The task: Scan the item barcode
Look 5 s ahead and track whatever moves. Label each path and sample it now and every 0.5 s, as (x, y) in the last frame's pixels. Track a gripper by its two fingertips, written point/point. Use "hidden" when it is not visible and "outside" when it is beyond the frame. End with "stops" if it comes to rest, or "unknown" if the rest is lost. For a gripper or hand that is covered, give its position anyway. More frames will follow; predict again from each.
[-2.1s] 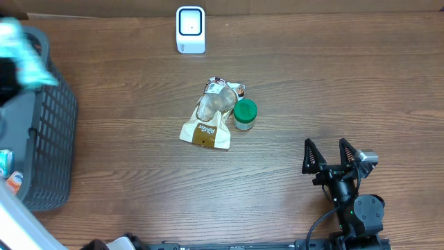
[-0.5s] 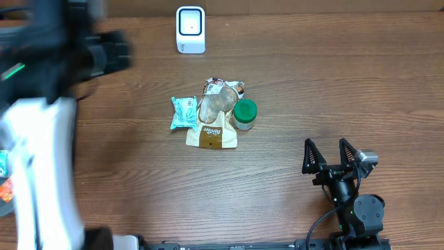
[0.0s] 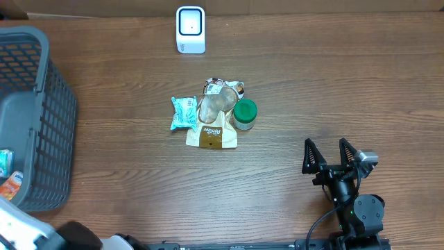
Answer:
small orange tissue pack: (10, 186) (10, 186) hidden hidden hidden hidden hidden (152, 126) stops
robot's left gripper: outside outside/(14, 161) (14, 191)/(30, 172) (23, 185)/(23, 184) outside (110, 78)/(111, 78) (151, 120)/(152, 120) (149, 129)/(167, 128) (113, 77)/(147, 70) outside outside/(17, 137)

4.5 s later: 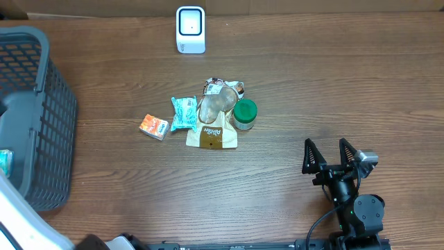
small teal tissue pack: (4, 163) hidden hidden hidden hidden hidden hidden hidden hidden hidden (132, 128)
robot's left gripper: outside outside/(17, 137) outside/(19, 144) outside/(20, 147) (2, 160)/(21, 152) outside/(19, 164) outside/(18, 167) (3, 174)/(4, 174) (13, 137)/(13, 137) (61, 75)/(62, 74) (139, 115)/(139, 115)

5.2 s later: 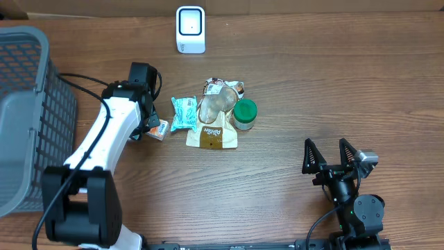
teal plastic packet: (184, 113) (186, 112) (192, 108) stops
small orange tissue pack: (154, 127) (164, 128) (181, 126) stops
small teal tissue pack: (132, 128) (147, 125) (162, 123) stops
robot's left gripper: (135, 128)/(135, 128) (151, 127)/(151, 127) (164, 124)/(177, 119) (153, 101)/(172, 95) (111, 90)/(152, 78) (70, 93)/(112, 75) stops
robot's right gripper: (310, 141)/(340, 140) (310, 141)/(340, 140) (310, 141)/(340, 140) (310, 141)/(340, 140) (310, 141)/(340, 140) (310, 141)/(340, 140) (310, 141)/(341, 140) (302, 146)/(332, 141) (301, 140)/(332, 137) (286, 116)/(316, 118) (272, 104)/(298, 106)

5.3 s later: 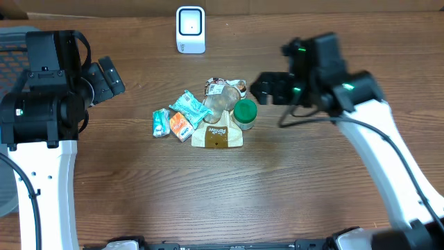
jar with green lid: (245, 114) (245, 114) (246, 114) (249, 113) (257, 114) (262, 117) (261, 116) (261, 116) (261, 115) (258, 116) (254, 118)
robot's right gripper: (253, 90)/(283, 90) (237, 106)/(268, 99) (232, 115)/(261, 105) (242, 111)/(263, 106) (250, 115)/(268, 110) (247, 116)/(274, 101) (249, 108)/(279, 120) (257, 112)/(273, 117) (257, 118)/(266, 105) (257, 125)/(261, 106) (249, 126)/(258, 97)

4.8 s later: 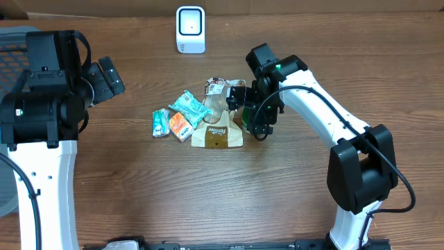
jar with green lid: (254, 117) (253, 118) (253, 118) (261, 119) (261, 119) (262, 119) (262, 119) (262, 119) (262, 119) (237, 112) (208, 87)
robot's right gripper: (254, 131)/(256, 101) (238, 113)/(267, 104) (246, 118)/(264, 123) (256, 126)/(270, 115) (260, 129)/(273, 111) (253, 124)/(275, 110) (253, 120)/(271, 109) (254, 124)/(273, 111) (256, 122)/(271, 112) (236, 115)/(250, 110) (209, 83)/(215, 80)

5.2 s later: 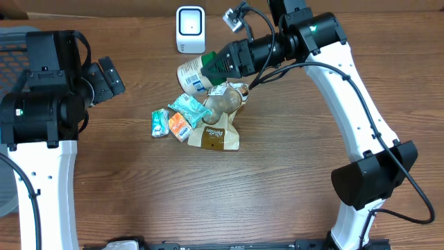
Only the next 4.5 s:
jar with green lid: (200, 74) (229, 46) (251, 55) (294, 80) (332, 102) (331, 101) (332, 98) (332, 106) stops
robot's right gripper: (207, 72)/(213, 71) (243, 38)/(246, 43) (249, 55)/(266, 56) (307, 83)/(326, 87) (327, 98)/(345, 104) (320, 90)/(340, 98) (325, 85)/(346, 93) (322, 103)/(349, 112) (317, 78)/(345, 88) (236, 95)/(262, 104)

